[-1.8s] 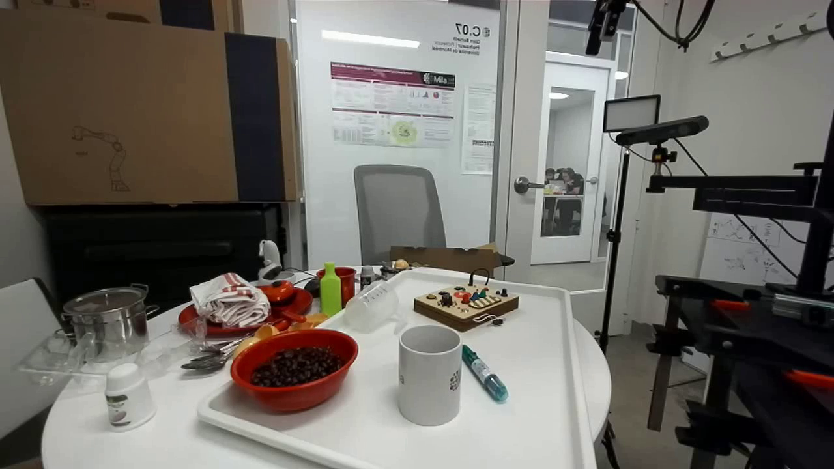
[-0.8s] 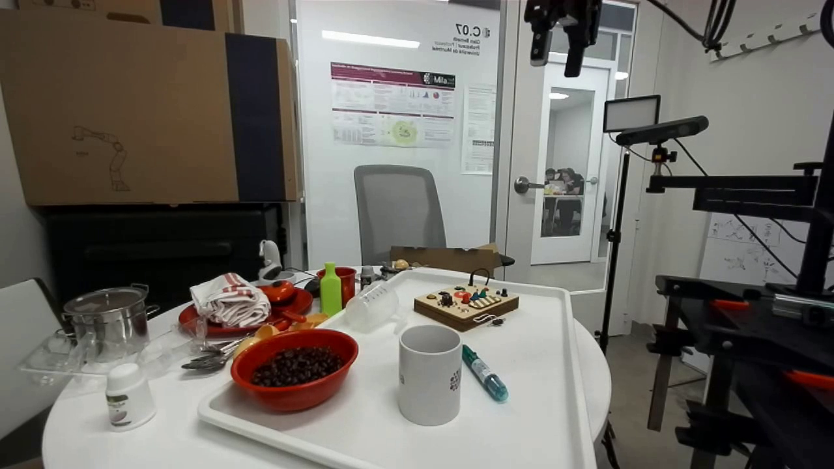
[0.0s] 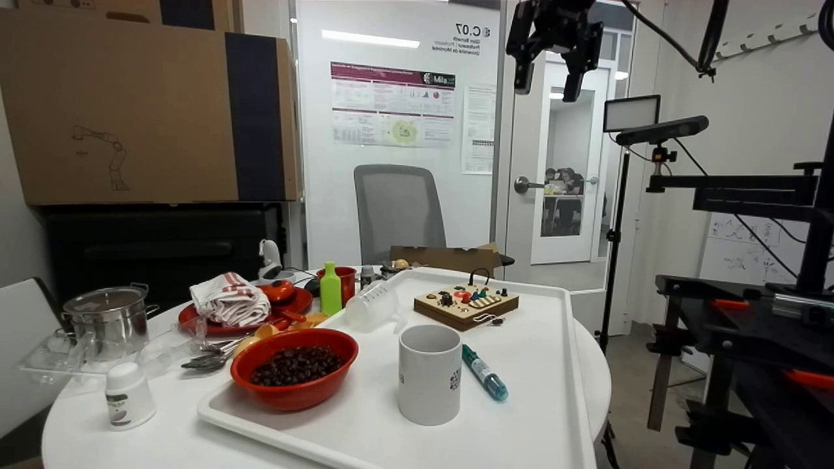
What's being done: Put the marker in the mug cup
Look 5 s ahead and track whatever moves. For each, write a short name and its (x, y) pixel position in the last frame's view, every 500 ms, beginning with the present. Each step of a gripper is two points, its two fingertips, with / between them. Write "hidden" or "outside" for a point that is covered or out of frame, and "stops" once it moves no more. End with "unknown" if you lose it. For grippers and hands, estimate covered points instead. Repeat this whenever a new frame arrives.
gripper: (566, 100)/(522, 94) (553, 154)/(500, 151) (552, 202)/(499, 209) (545, 209)/(493, 218) (524, 243)/(477, 253) (501, 285)/(455, 300) (492, 303)/(446, 320) (500, 310)/(455, 325) (499, 332)/(454, 343) (495, 340)/(451, 351) (488, 351)/(452, 361)

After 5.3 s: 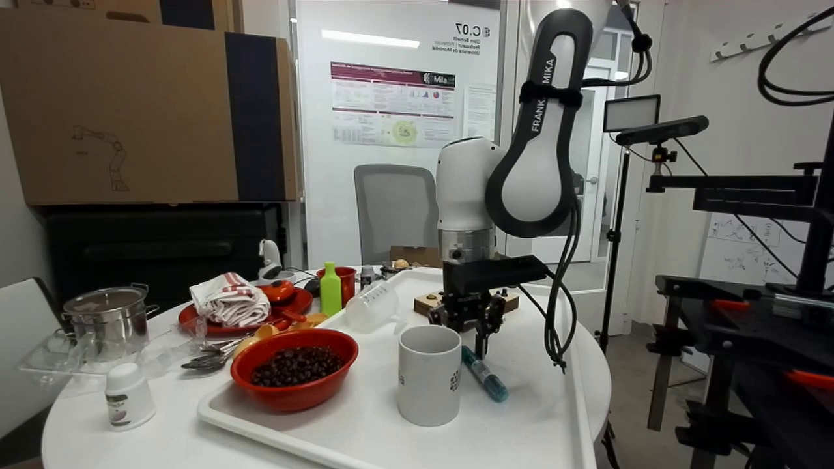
teal marker: (483, 373) (480, 364) (474, 351) (452, 309) (439, 275) (436, 253) (446, 258) (454, 272) (446, 270) (440, 275) (435, 298)
gripper: (479, 358)/(456, 364) (471, 360)/(459, 363) (462, 332)/(451, 335) (447, 285)/(436, 287) (439, 251)/(428, 252) (436, 221)/(425, 221) (439, 221)/(431, 222) (448, 234)/(441, 236) (436, 227)/(428, 229) (433, 237)/(425, 239) (428, 255)/(418, 259)

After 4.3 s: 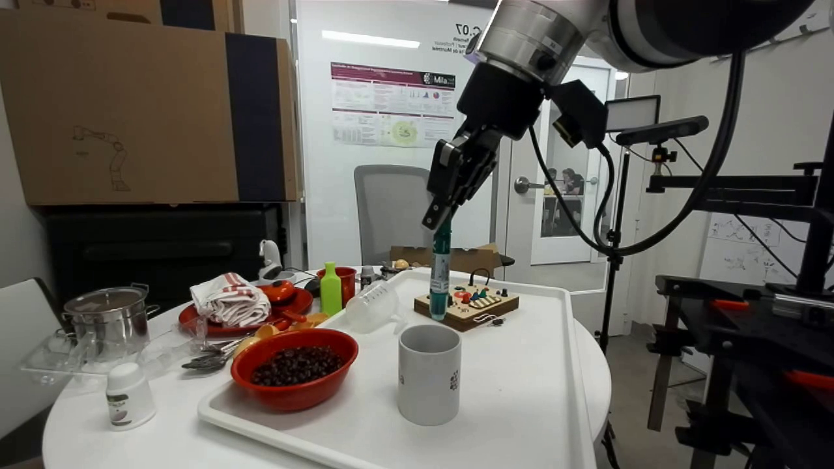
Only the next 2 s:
teal marker: (440, 268) (439, 282) (430, 319) (421, 356) (421, 356)
gripper: (432, 229)/(424, 231) (431, 246)/(422, 250) (429, 259)/(409, 269) (433, 250)/(393, 264) (439, 219)/(408, 233)

